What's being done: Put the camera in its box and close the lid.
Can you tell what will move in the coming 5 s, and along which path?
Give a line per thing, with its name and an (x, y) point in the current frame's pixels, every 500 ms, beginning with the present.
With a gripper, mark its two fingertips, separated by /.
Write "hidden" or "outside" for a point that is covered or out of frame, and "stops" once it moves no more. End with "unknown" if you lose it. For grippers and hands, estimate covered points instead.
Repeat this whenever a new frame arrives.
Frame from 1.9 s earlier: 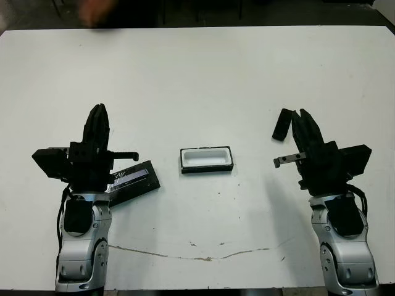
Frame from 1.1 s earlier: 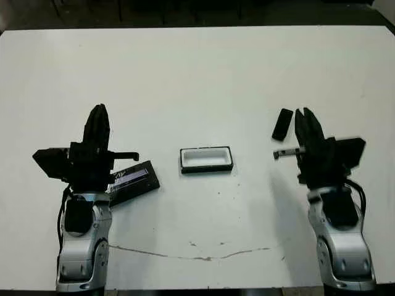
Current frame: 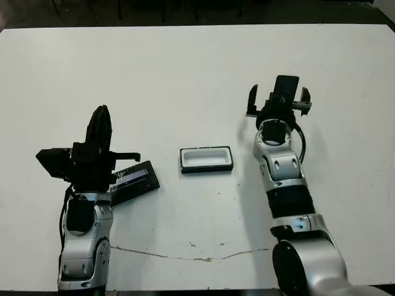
small black camera: hidden hidden hidden (283, 125) (283, 125) (283, 125) (282, 125) (282, 126) (280, 119) (274, 109) (257, 104)
left gripper: (101, 106)/(106, 105) (100, 106)/(105, 105) (100, 106)/(105, 105) (101, 106)/(106, 105) (101, 107)/(106, 105) (101, 107)/(106, 105) (101, 108)/(106, 107) (102, 109)/(107, 108) (103, 111)/(108, 110) (105, 112)/(110, 111) (106, 114)/(111, 112)
right gripper: (257, 84)/(304, 87) (259, 92)/(307, 98) (261, 100)/(308, 109) (261, 111)/(306, 120) (265, 112)/(311, 125) (276, 115)/(306, 124) (277, 117)/(300, 124) (277, 119)/(295, 124) (273, 114)/(295, 115) (268, 107)/(291, 102) (255, 102)/(268, 92)

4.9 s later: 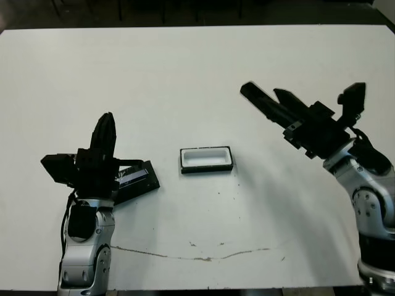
small black camera: (261, 101) (239, 117) (229, 133) (220, 141) (217, 146) (215, 150) (212, 153) (208, 155) stops
right gripper: (259, 99)/(274, 89) (237, 115)/(243, 103) (228, 132)/(228, 119) (220, 142)/(218, 127) (216, 147)/(214, 132) (214, 150)/(211, 136) (211, 154)/(208, 140) (208, 159)/(205, 144) (206, 162)/(202, 146) (213, 161)/(204, 137) (214, 139)/(223, 107)

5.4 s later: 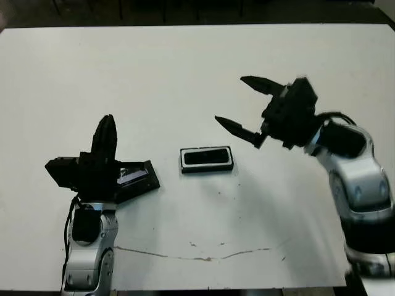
left gripper: (106, 115)/(111, 114) (107, 115)/(112, 114) (107, 116)/(112, 115) (108, 118)/(113, 117) (107, 120)/(112, 118) (106, 119)/(111, 118) (102, 116)/(107, 115) (102, 123)/(101, 114) (107, 137)/(96, 115) (111, 157)/(100, 122) (114, 183)/(115, 138)
right gripper: (215, 117)/(240, 78) (215, 133)/(223, 113) (209, 150)/(211, 144) (210, 157)/(212, 153) (216, 158)/(217, 152) (229, 145)/(231, 139) (251, 127)/(256, 121) (275, 112)/(281, 107) (295, 102)/(301, 98) (305, 97)/(311, 93) (300, 97)/(306, 94)

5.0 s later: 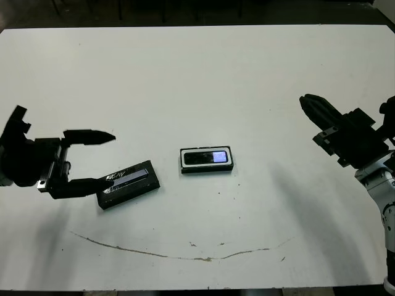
black printed box lid: (127, 185) (127, 185) (127, 185) (127, 185) (128, 187) (131, 190) (137, 184) (150, 162) (163, 141) (176, 134) (187, 147)
left gripper: (114, 183)/(115, 138) (120, 200)/(120, 155) (126, 203)/(119, 159) (126, 208)/(118, 165) (128, 208)/(121, 170) (132, 205)/(125, 175) (139, 194)/(132, 169) (152, 173)/(145, 148) (165, 152)/(157, 127) (177, 144)/(169, 120) (188, 157)/(180, 133)
right gripper: (300, 97)/(306, 94) (299, 95)/(304, 92) (298, 95)/(304, 92) (297, 96)/(304, 92) (297, 96)/(303, 93) (296, 97)/(302, 94) (295, 98)/(301, 95) (294, 99)/(299, 96) (293, 101)/(298, 97) (291, 102)/(297, 99) (289, 103)/(294, 100)

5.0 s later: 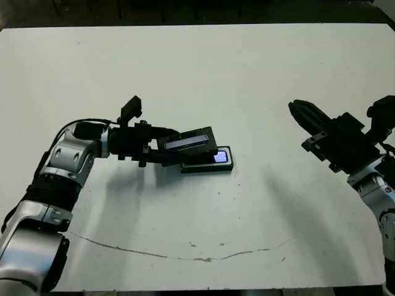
black printed box lid: (187, 147) (189, 150) (194, 152) (199, 154) (204, 156) (211, 157) (211, 160) (208, 160) stops
left gripper: (188, 157)/(180, 133) (189, 160)/(183, 138) (195, 162)/(188, 140) (200, 164)/(193, 142) (206, 166)/(198, 144) (213, 167)/(206, 145) (212, 169)/(206, 146) (194, 176)/(189, 146) (154, 177)/(140, 144) (136, 166)/(116, 141) (170, 154)/(156, 139)
right gripper: (289, 103)/(294, 100) (289, 104)/(294, 101) (289, 104)/(295, 101) (290, 104)/(295, 101) (290, 105)/(296, 101) (290, 106)/(296, 103) (289, 108)/(295, 105) (288, 109)/(293, 105) (286, 111)/(292, 107) (284, 112)/(289, 109) (282, 113)/(288, 110)

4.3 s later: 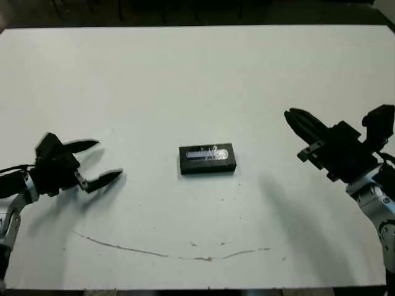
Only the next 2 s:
left gripper: (123, 171)/(99, 142) (157, 159)/(140, 140) (191, 147)/(180, 137) (215, 138)/(210, 137) (202, 146)/(197, 145)

